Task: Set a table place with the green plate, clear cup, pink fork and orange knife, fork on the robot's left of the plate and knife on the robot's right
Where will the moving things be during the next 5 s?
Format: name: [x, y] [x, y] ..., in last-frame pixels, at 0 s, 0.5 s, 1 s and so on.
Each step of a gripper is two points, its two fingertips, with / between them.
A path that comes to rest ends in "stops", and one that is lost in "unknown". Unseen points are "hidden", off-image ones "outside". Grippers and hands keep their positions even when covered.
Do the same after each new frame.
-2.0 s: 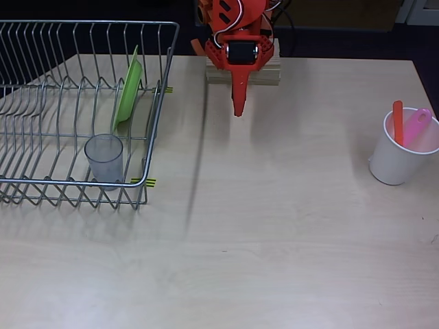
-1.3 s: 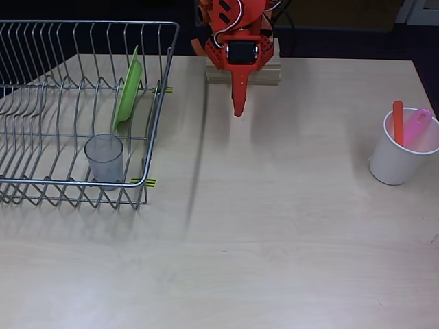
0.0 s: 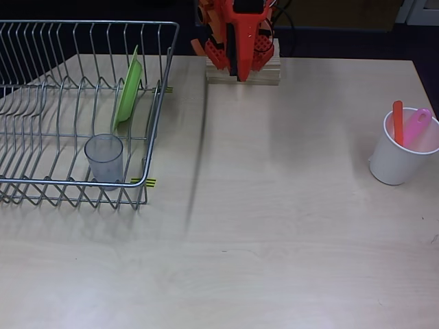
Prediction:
green plate: [128, 91] [128, 91] [128, 91] [128, 91] [130, 91] [146, 86] [163, 81] [212, 97] [253, 136] [248, 153] [247, 156]
gripper: [232, 82]/[236, 86] [222, 77]/[222, 77] [174, 75]/[163, 73] [149, 68]/[122, 59] [139, 71]/[122, 65] [123, 61]/[122, 61] [123, 21]/[123, 21] [239, 69]/[239, 69] [268, 121]/[268, 121] [291, 150]/[290, 150] [298, 159]/[271, 161]

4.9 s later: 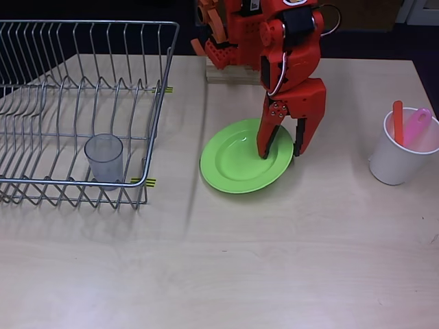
clear cup: [105, 161] [105, 161] [105, 161] [105, 161] [105, 161] [105, 161] [105, 161] [105, 163] [93, 149] [102, 122] [210, 179]
gripper: [297, 157]/[274, 159] [304, 171]/[276, 175] [313, 169]/[284, 176] [224, 126]/[187, 125] [110, 118]/[63, 110] [129, 142]/[75, 142] [135, 152]/[80, 154] [125, 160]/[85, 163] [115, 155]/[83, 156] [104, 111]/[67, 109] [226, 163]/[195, 173]

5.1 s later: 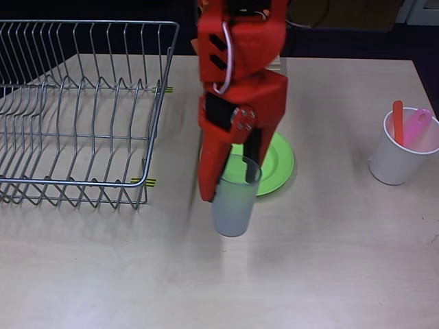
clear cup: [236, 195] [248, 202] [246, 210] [245, 218] stops
gripper: [245, 181]/[216, 194] [262, 192]/[234, 205] [261, 199]/[228, 215] [262, 197]/[214, 220] [269, 170]/[220, 189] [300, 140]/[266, 150] [349, 111]/[333, 132] [370, 105]/[391, 126] [377, 100]/[392, 109] [391, 98]/[405, 107] [391, 104]/[404, 113]

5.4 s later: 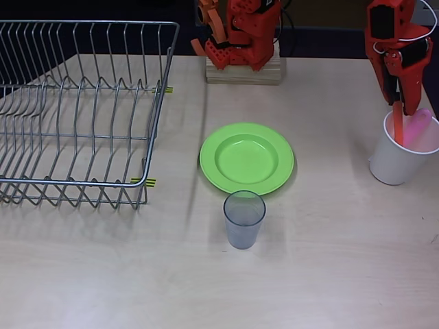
orange knife: [398, 134] [397, 133] [396, 131] [403, 111] [415, 77] [318, 112] [223, 148] [192, 157] [191, 159] [196, 161] [203, 160]
gripper: [392, 108]/[401, 114] [390, 112]/[393, 114] [395, 108]/[396, 108] [405, 84]/[405, 84] [418, 40]/[418, 40] [318, 72]/[318, 72] [225, 119]/[225, 119] [196, 129]/[196, 129] [198, 131]/[198, 131] [210, 134]/[210, 134] [213, 132]/[215, 133]

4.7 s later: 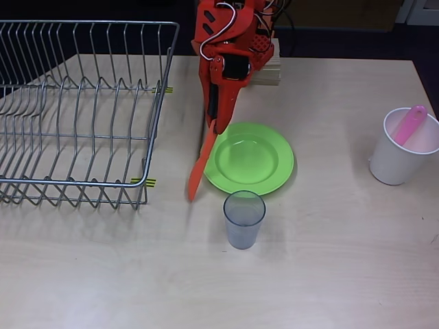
orange knife: [202, 161] [201, 160] [193, 161] [191, 162] [187, 169] stops
gripper: [211, 133]/[211, 133] [211, 130]/[211, 131] [205, 129]/[207, 133] [201, 127]/[203, 133] [188, 121]/[186, 133] [193, 120]/[188, 134] [272, 100]/[277, 100] [367, 90]/[363, 107] [430, 92]/[421, 112] [436, 104]/[429, 119] [426, 112]/[422, 120]

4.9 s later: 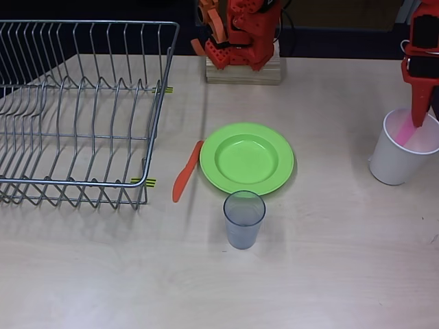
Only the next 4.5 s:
pink fork: [402, 136] [402, 134] [411, 124] [429, 91] [425, 78] [389, 112] [350, 148] [325, 170] [320, 172] [314, 173]
gripper: [428, 112]/[423, 122] [422, 115]/[421, 117] [428, 105]/[428, 105] outside outside [373, 106]/[373, 106] [338, 138]/[338, 138] [328, 143]/[328, 143] [320, 145]/[322, 148] [320, 146]/[320, 153]

